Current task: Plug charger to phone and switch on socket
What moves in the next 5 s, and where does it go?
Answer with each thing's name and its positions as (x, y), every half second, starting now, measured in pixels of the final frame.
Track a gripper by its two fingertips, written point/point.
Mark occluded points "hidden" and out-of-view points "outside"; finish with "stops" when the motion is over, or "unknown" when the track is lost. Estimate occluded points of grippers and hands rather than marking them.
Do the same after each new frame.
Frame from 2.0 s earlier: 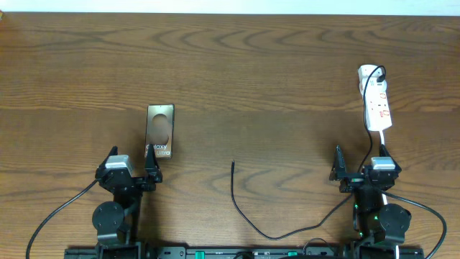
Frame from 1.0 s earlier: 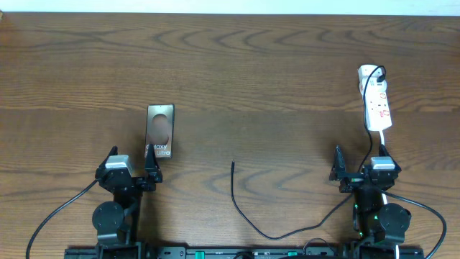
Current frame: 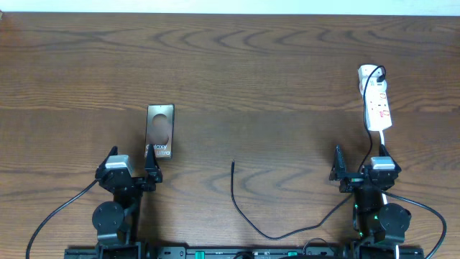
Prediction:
robot's left gripper: (119, 148)/(152, 146) (119, 148)/(152, 146) (119, 148)/(152, 146) (119, 148)/(152, 146) (119, 148)/(152, 146) (105, 130)/(142, 128) (108, 101)/(143, 98) (116, 102)/(148, 99) (114, 106)/(151, 103) (121, 110)/(156, 107) (135, 111)/(169, 111)

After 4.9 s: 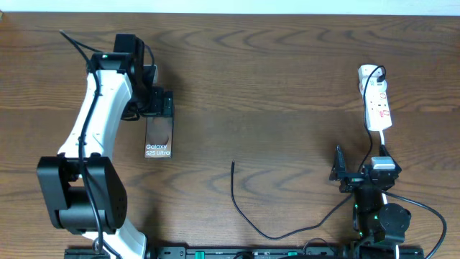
robot's left gripper: (135, 113)/(169, 113) (136, 114)/(170, 114) (142, 120)/(174, 120) (143, 124)/(175, 124) (142, 126)/(173, 125) (142, 129)/(174, 128) (142, 128)/(174, 127) (142, 129)/(173, 128) (143, 128)/(174, 127) (147, 129)/(178, 130) (144, 132)/(176, 133)

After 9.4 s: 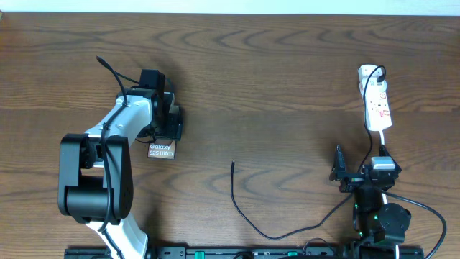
Galaxy smartphone: (164, 132) (163, 132) (163, 133) (163, 133) (167, 131) (172, 128) (179, 125) (199, 116) (215, 90) (219, 74) (220, 64)
robot's left gripper: (153, 133)/(177, 135) (153, 133)/(177, 135) (153, 133)/(177, 135) (151, 129)/(175, 132) (152, 127)/(176, 129) (158, 128)/(182, 130) (168, 127)/(191, 128) (191, 120)/(210, 119) (211, 94)/(223, 87) (217, 72)/(223, 55) (219, 75)/(221, 51)

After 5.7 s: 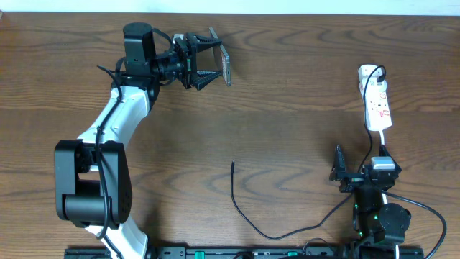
robot's right gripper: (338, 147)/(379, 147) (338, 147)/(379, 147) (338, 147)/(379, 147) (339, 147)/(379, 147) (338, 147)/(379, 147) (338, 147)/(379, 147) (338, 147)/(379, 147) (338, 147)/(379, 147) (338, 147)/(379, 147) (346, 140)/(384, 142) (341, 109)/(376, 106)

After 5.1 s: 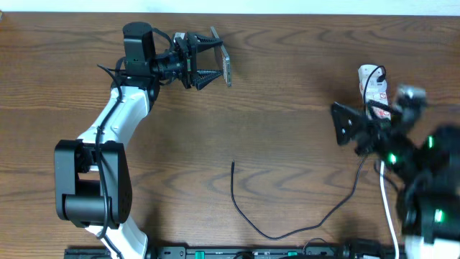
Galaxy smartphone: (221, 57) (221, 55) (228, 56) (242, 59) (255, 62) (262, 65) (269, 68) stops
robot's left gripper: (221, 68)/(221, 43) (221, 68)/(221, 42) (220, 64)/(221, 40) (238, 70)/(242, 46) (253, 76)/(258, 53) (263, 82)/(270, 59) stops
robot's right gripper: (332, 104)/(363, 102) (291, 92)/(306, 87) (256, 99)/(279, 90) (253, 93)/(277, 83) (253, 92)/(277, 81) (256, 88)/(281, 79) (260, 86)/(284, 78) (253, 88)/(277, 79) (253, 87)/(272, 80) (258, 86)/(269, 81) (268, 81)/(269, 81)

